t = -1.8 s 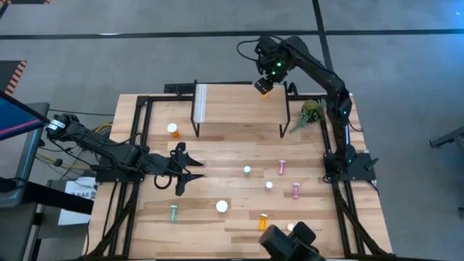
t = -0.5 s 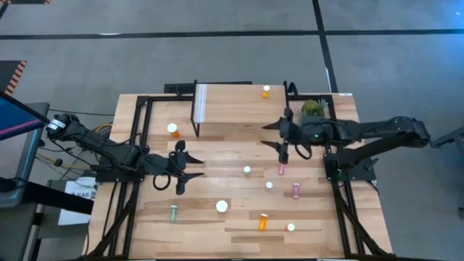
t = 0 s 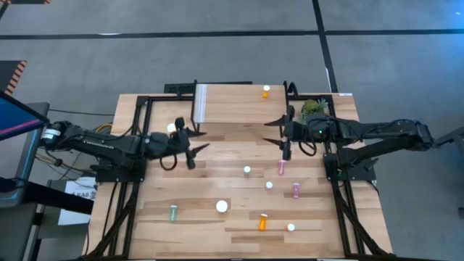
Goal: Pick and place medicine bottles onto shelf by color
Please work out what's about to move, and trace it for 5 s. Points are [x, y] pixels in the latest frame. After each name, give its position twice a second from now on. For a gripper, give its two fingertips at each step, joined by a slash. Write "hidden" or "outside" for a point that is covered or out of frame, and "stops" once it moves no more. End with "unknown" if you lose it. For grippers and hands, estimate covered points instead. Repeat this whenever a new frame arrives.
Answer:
robot's left gripper: [207, 133]/[210, 142] [207, 125]/[210, 134] [206, 131]/[210, 139] [211, 147]/[213, 155] [219, 153]/[220, 162] [227, 164]/[227, 174] [228, 162]/[229, 172] stops
robot's right gripper: [263, 139]/[264, 125] [261, 158]/[261, 144] [250, 179]/[249, 166] [250, 196]/[248, 183] [256, 199]/[256, 186] [282, 218]/[284, 205] [289, 230]/[291, 218] [292, 234]/[294, 220] [291, 233]/[293, 221] [292, 230]/[292, 223] [292, 227]/[292, 220]

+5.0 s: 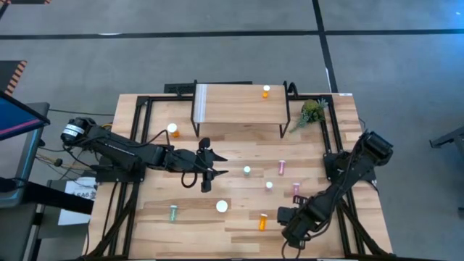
orange medicine bottle with white cap: hidden hidden [280, 201] [276, 174] [272, 147] [268, 120] [265, 98] hidden hidden hidden hidden
robot's right gripper: [292, 227]/[292, 220] [291, 222]/[292, 215] [284, 202]/[285, 196] [280, 177]/[281, 171] [273, 150]/[274, 144] [271, 117]/[274, 111] [267, 99]/[270, 94] [269, 99]/[272, 95] [266, 101]/[269, 97] [266, 102]/[270, 97] [267, 105]/[270, 101]

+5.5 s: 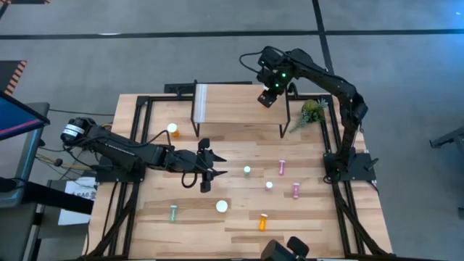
robot's right gripper: [265, 103]/[269, 99] [266, 103]/[270, 98] [266, 103]/[270, 99] [266, 103]/[270, 98] [265, 102]/[269, 98] [267, 109]/[271, 105] [269, 109]/[273, 105] [272, 113]/[278, 107] [279, 113]/[284, 106] [283, 163]/[286, 153] [270, 207]/[271, 196]

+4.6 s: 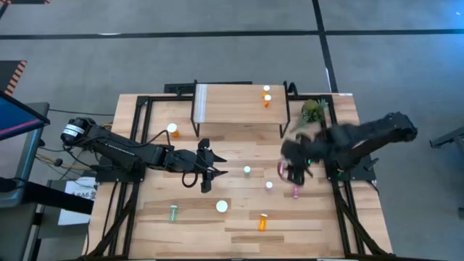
robot's left gripper: [227, 161]/[228, 171] [227, 161]/[228, 171] [228, 162]/[229, 171] [236, 178]/[235, 188] [244, 197]/[242, 207] [240, 204]/[237, 214] [238, 180]/[237, 191] stops
robot's right gripper: [283, 171]/[285, 161] [268, 210]/[269, 199] [263, 210]/[264, 199] [263, 205]/[264, 194] [268, 206]/[268, 194] [268, 213]/[266, 203] [273, 216]/[270, 209] [269, 217]/[265, 209] [269, 219]/[262, 208] [269, 216]/[263, 206] [265, 222]/[259, 212]

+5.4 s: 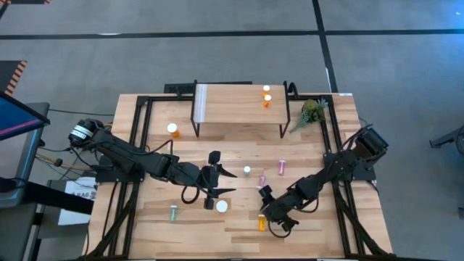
robot's left gripper: [237, 178]/[236, 189] [237, 178]/[235, 189] [237, 178]/[235, 189] [237, 178]/[235, 189] [236, 178]/[235, 189] [237, 179]/[236, 190] [235, 181]/[235, 192] [234, 183]/[234, 194] [234, 194]/[233, 206] stops
robot's right gripper: [267, 219]/[260, 209] [268, 216]/[263, 204] [270, 223]/[269, 211] [273, 222]/[274, 210] [277, 210]/[281, 200] [270, 218]/[273, 208] [266, 227]/[270, 218] [261, 229]/[267, 219] [259, 226]/[265, 219] [261, 228]/[267, 221] [267, 229]/[269, 219]

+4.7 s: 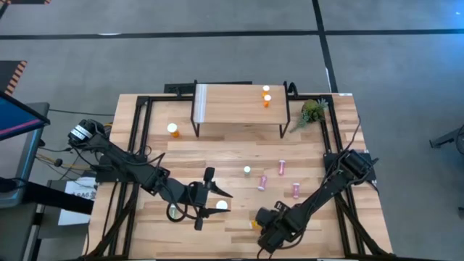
orange medicine bottle with white cap: [259, 225] [259, 225] [258, 225] hidden hidden hidden hidden hidden [250, 215] [244, 208] [240, 208]
robot's right gripper: [264, 228]/[268, 220] [270, 226]/[271, 216] [263, 226]/[262, 215] [260, 228]/[259, 217] [261, 229]/[260, 218] [259, 228]/[259, 221] [259, 227]/[259, 221] [255, 229]/[255, 223] [252, 217]/[253, 211] [242, 213]/[242, 206] [242, 212]/[242, 205]

